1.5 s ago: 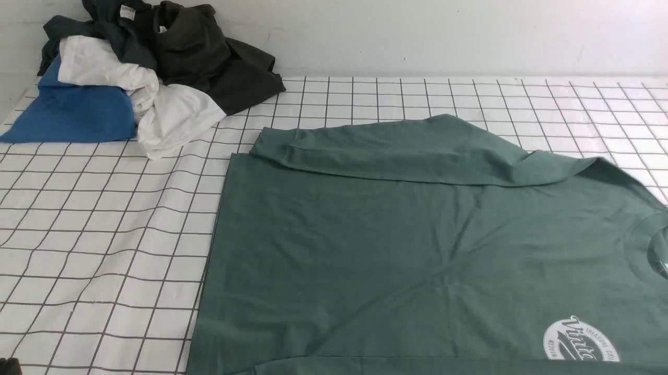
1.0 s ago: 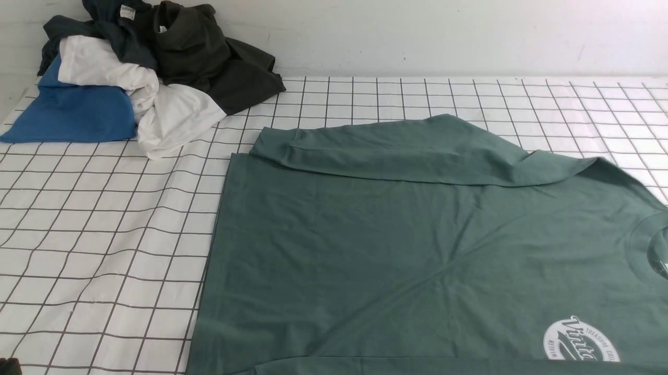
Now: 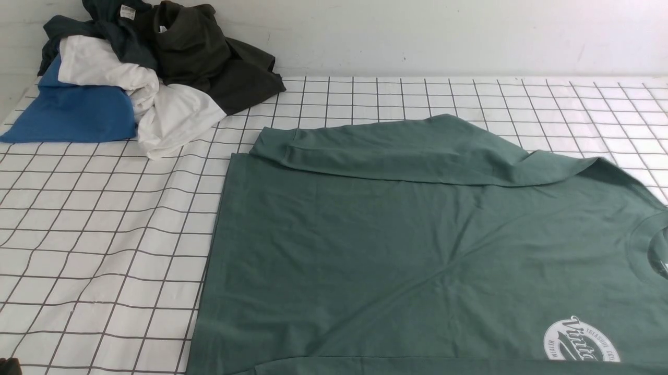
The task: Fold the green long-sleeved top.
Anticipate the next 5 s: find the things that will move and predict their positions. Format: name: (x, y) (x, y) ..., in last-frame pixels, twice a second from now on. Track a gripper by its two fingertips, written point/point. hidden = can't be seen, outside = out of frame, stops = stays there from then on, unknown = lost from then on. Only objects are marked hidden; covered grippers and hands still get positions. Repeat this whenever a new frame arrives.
robot's left gripper: (11, 372)/(12, 372) (36, 370)/(36, 370) (68, 351)/(68, 351) (78, 288)/(78, 288) (175, 362)/outside outside outside (229, 285)/(231, 286) (233, 224)/(241, 228) (228, 146)/(261, 156) (255, 146)/(275, 148)
robot's right gripper: outside outside outside outside (647, 328)/(648, 327) (630, 346)/(630, 346) (631, 344)/(631, 344) (632, 315)/(632, 315) (630, 286)/(630, 286) (589, 241)/(590, 241) (573, 238)/(573, 238)

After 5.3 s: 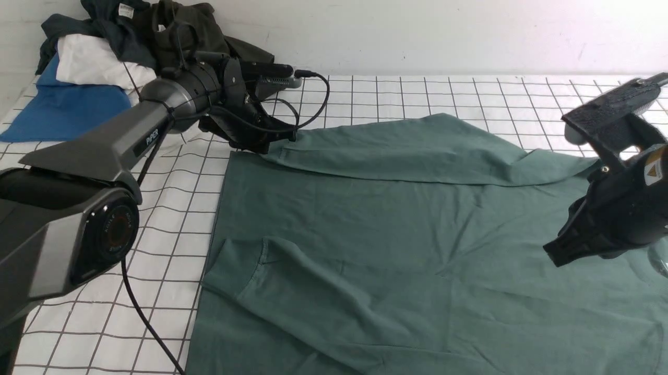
green long-sleeved top: (432, 260) (430, 269) (428, 275) (428, 276) (428, 276) (421, 278) (405, 283) (398, 286) (397, 286) (397, 285) (388, 266)
robot's left gripper: (263, 146)/(266, 146) (244, 161)/(246, 161) (212, 298)/(217, 299) (207, 325)/(235, 356) outside outside outside outside outside outside (120, 278)/(121, 279)
robot's right gripper: (568, 240)/(568, 240) (594, 223)/(594, 223) (610, 224)/(610, 224) (568, 314)/(568, 314) (570, 374)/(570, 374) (577, 368)/(577, 368) (596, 373)/(596, 372) outside outside outside (616, 275)/(617, 273)

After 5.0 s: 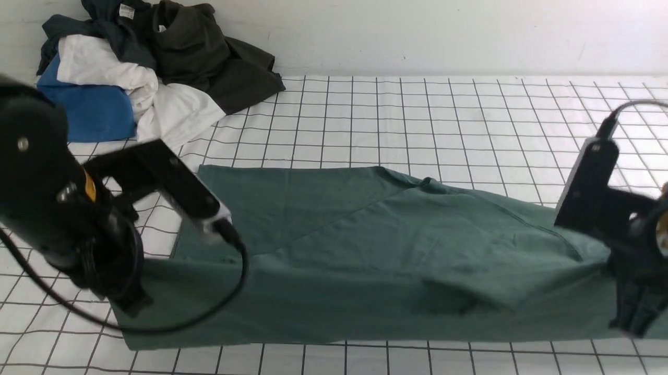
green long-sleeved top: (388, 266) (378, 227) (386, 224) (397, 227) (397, 227) (397, 228) (437, 226) (444, 226) (411, 229) (384, 232) (384, 232)
robot's left gripper: (120, 278)/(121, 279) (161, 143)/(162, 144) (190, 140)/(196, 146) (184, 108)/(214, 119) (278, 155)/(278, 155) (274, 157)/(274, 157) (253, 135)/(253, 135) (217, 49)/(217, 49) (146, 44)/(146, 44) (55, 266)/(55, 266) (20, 356)/(20, 356)
robot's right gripper: (616, 275)/(617, 273) (558, 183)/(559, 182) (533, 179)/(538, 174) (601, 162)/(634, 154) (641, 242)/outside (621, 259)/(651, 263) outside (446, 100)/(450, 98) (275, 175)/(292, 170) (321, 95)/(343, 82) (531, 154)/(531, 153)

